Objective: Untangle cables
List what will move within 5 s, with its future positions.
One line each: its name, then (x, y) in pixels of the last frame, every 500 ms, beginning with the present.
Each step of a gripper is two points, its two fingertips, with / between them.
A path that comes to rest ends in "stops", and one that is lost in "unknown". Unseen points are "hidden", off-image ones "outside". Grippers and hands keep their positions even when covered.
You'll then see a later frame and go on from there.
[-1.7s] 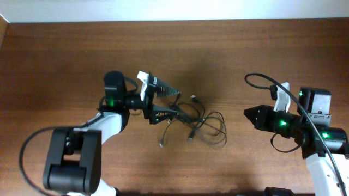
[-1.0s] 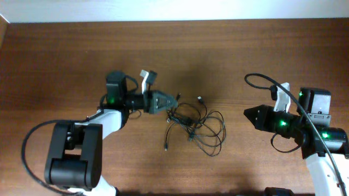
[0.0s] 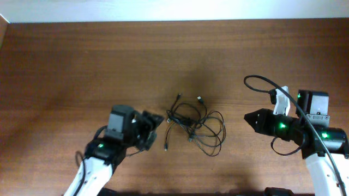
tangled black cables: (196, 125) (199, 112) (201, 102) (194, 109) (192, 112) (194, 113) (196, 114) (197, 114) (196, 113) (194, 112) (190, 110)
robot's left gripper: (157, 133)/(164, 116) (180, 119)/(181, 118) (189, 97)/(189, 97) (184, 99)/(184, 99) (185, 103)/(185, 103) (186, 105)/(186, 105) (190, 115)/(190, 115) (182, 93)/(182, 93) (186, 93)/(186, 93) (189, 103)/(189, 103) (186, 102)/(186, 102)
robot's right gripper: (246, 117)/(247, 117) (246, 120)/(248, 121) (240, 125)/(242, 126) (209, 104)/(215, 104) (195, 99)/(195, 99) (209, 87)/(210, 87) (230, 92)/(234, 93) (208, 105)/(220, 106) (197, 100)/(206, 102) (195, 100)/(200, 104) (208, 88)/(208, 89)

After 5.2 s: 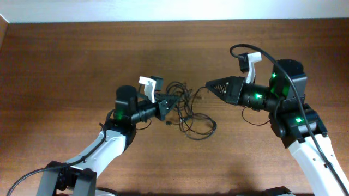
robot's left gripper: (178, 98)/(178, 98) (185, 97)/(185, 97) (189, 108)/(189, 108) (176, 97)/(176, 97) (169, 100)/(169, 100) (170, 101)/(170, 101) (176, 98)/(176, 98) (164, 99)/(165, 99) (174, 110)/(174, 110) (175, 105)/(175, 105) (176, 102)/(176, 102)
robot's right gripper: (207, 84)/(207, 84) (204, 99)/(210, 103) (199, 99)/(199, 100) (193, 93)/(193, 93) (192, 93)/(196, 96) (176, 94)/(180, 98) (180, 91)/(180, 91) (172, 87)/(172, 87) (185, 65)/(186, 65) (236, 84)/(237, 86) (226, 101)/(228, 104)

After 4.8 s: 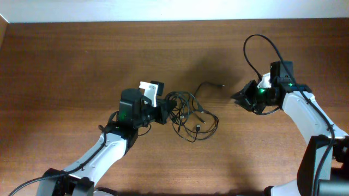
tangled black cables: (191, 113) (191, 110) (190, 110) (188, 112) (183, 107) (180, 103) (178, 102) (176, 101) (176, 100) (180, 102) (181, 104)
robot's left gripper: (176, 103)/(176, 103) (177, 97)/(177, 97) (175, 96)/(175, 96) (172, 99)/(172, 99) (168, 96)/(169, 96) (155, 87)/(155, 86) (151, 86)/(152, 86) (154, 87)/(154, 87) (157, 88)/(157, 88) (162, 92)/(162, 92) (167, 95)/(167, 95)
robot's right gripper: (233, 97)/(235, 100) (222, 109)/(223, 111) (193, 108)/(199, 109) (175, 90)/(181, 95) (191, 93)/(191, 94) (217, 95)/(217, 95) (195, 105)/(201, 108) (178, 100)/(185, 99) (179, 94)/(184, 94) (221, 90)/(225, 91) (188, 104)/(196, 106)

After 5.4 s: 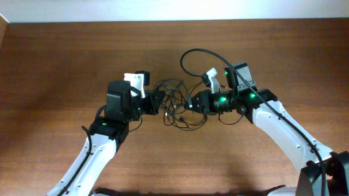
tangled black cables: (179, 104) (179, 104) (181, 102) (184, 102) (186, 101) (188, 94) (190, 104) (191, 114) stops
robot's left gripper: (162, 93)/(164, 93) (163, 89)/(164, 89) (157, 89)/(157, 89) (162, 91)/(162, 91) (158, 82)/(158, 82) (153, 82)/(153, 82) (159, 101)/(161, 99) (142, 104)/(160, 93) (161, 95)/(176, 103) (170, 111)/(176, 115) (173, 111)/(178, 113)
robot's right gripper: (185, 105)/(189, 106) (189, 107)/(204, 115) (192, 111)/(210, 124) (184, 114)/(188, 116) (236, 122)/(237, 122) (249, 122)/(250, 123) (220, 112)/(227, 117) stops

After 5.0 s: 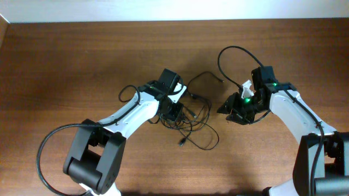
tangled black cables: (191, 114) (190, 115) (187, 110) (185, 100) (181, 91) (181, 91) (185, 97) (133, 91) (101, 99) (129, 102) (145, 114)
robot's left gripper: (173, 111)/(178, 113) (177, 117)/(178, 118) (177, 95)/(177, 95) (173, 87)/(173, 87) (132, 69)/(132, 69) (119, 65)/(119, 65) (171, 85)/(171, 85) (65, 56)/(65, 56) (54, 63)/(54, 63) (105, 53)/(105, 53) (136, 71)/(158, 66)
robot's right gripper: (218, 111)/(226, 118) (218, 111)/(226, 118) (208, 113)/(215, 118) (175, 95)/(182, 102) (195, 97)/(201, 106) (210, 104)/(210, 104) (197, 83)/(197, 83) (245, 104)/(245, 104) (271, 108)/(271, 109) (233, 105)/(233, 105) (224, 107)/(227, 108)

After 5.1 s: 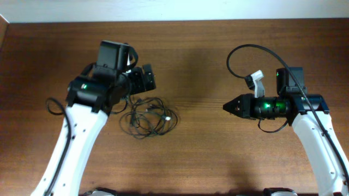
tangled black cables: (148, 116) (148, 117) (150, 119) (152, 121) (157, 106) (174, 93) (182, 93) (179, 96) (176, 99) (163, 105) (151, 105)
robot's left gripper: (124, 83)/(152, 76) (127, 123)/(151, 108) (129, 149)/(141, 136) (128, 147)/(131, 144) (138, 112)/(138, 112) (167, 83)/(167, 83) (174, 81)/(174, 81) (147, 60)/(147, 60) (102, 82)/(102, 82) (51, 75)/(51, 75) (32, 57)/(32, 57)
robot's right gripper: (224, 107)/(227, 108) (225, 107)/(230, 108) (227, 109)/(234, 111) (227, 109)/(234, 111) (227, 114)/(234, 116) (210, 112)/(217, 115) (186, 91)/(194, 96) (208, 109)/(208, 109) (239, 67)/(239, 67) (288, 112)/(289, 112) (321, 123)/(322, 124)

